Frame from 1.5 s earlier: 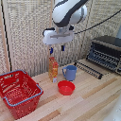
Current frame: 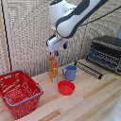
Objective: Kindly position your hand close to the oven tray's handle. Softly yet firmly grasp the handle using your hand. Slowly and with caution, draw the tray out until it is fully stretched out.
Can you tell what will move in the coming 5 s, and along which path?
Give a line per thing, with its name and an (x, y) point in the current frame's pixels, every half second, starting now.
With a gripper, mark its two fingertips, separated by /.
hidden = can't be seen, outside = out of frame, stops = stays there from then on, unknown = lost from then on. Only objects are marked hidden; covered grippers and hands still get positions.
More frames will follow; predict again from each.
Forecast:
gripper: (65, 49)/(58, 54) (71, 46)/(64, 53) (76, 44)/(70, 52) (81, 42)/(76, 51) (89, 46)/(84, 55) (99, 46)/(92, 53) (101, 49)/(94, 55) (107, 52)/(99, 59) (110, 54)/(103, 61) (111, 56)/(103, 62) (109, 56)/(104, 60)

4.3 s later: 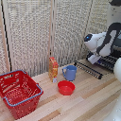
gripper: (111, 55)/(103, 61) (111, 56)/(103, 62) (106, 54)/(103, 57) (105, 51)/(105, 52) (105, 50)/(104, 51) (108, 50)/(102, 54) (110, 51)/(102, 57) (112, 52)/(104, 58) (113, 54)/(105, 59) (111, 56)/(107, 58) (110, 56)/(109, 57)

